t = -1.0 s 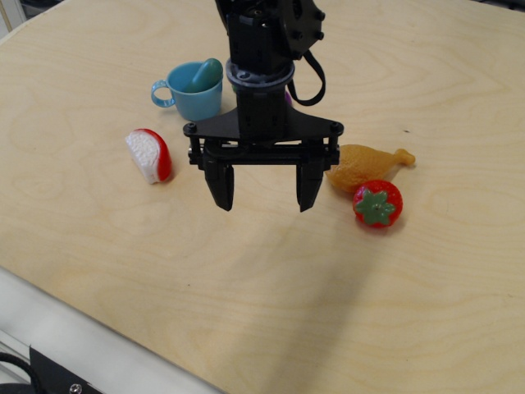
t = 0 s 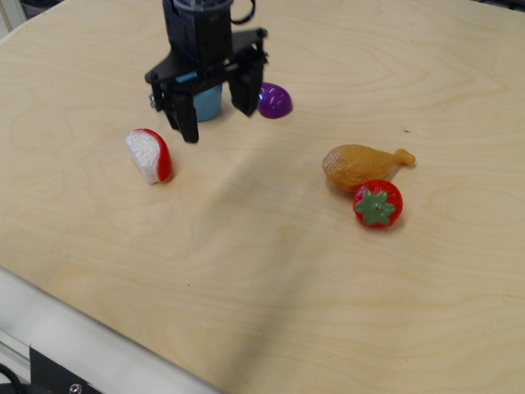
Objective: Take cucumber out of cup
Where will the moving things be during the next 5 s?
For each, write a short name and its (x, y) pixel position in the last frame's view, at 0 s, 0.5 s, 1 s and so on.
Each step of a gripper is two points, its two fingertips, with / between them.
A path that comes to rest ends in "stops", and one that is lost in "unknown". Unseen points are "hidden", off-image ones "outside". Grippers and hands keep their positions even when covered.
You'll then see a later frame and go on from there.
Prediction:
green toy cucumber: (201, 85) (201, 85) (201, 85) (201, 85) (201, 85) (201, 85) (202, 84) (197, 80) (190, 71) (189, 55) (241, 110)
black robot gripper: (192, 141)/(249, 114) (188, 100)/(213, 66) (184, 77)/(188, 49) (201, 80)/(202, 52) (221, 81)/(219, 53) (225, 80)/(221, 57) (228, 81)/(223, 63) (221, 76)/(217, 60) (215, 66)/(211, 51) (216, 46)/(213, 33) (271, 105)/(267, 89)

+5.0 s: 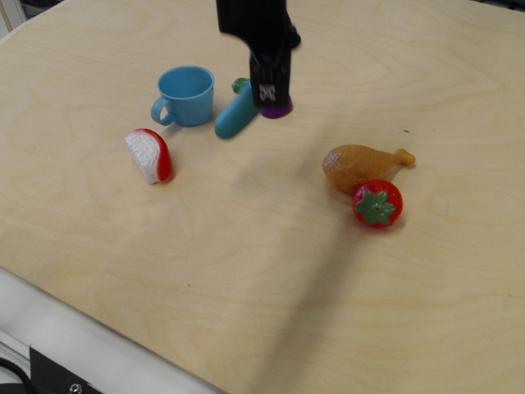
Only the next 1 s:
green toy cucumber: (241, 110) (243, 168) (245, 227)
black robot gripper: (271, 105)/(267, 89) (276, 174)/(274, 156) (282, 244)/(281, 223)

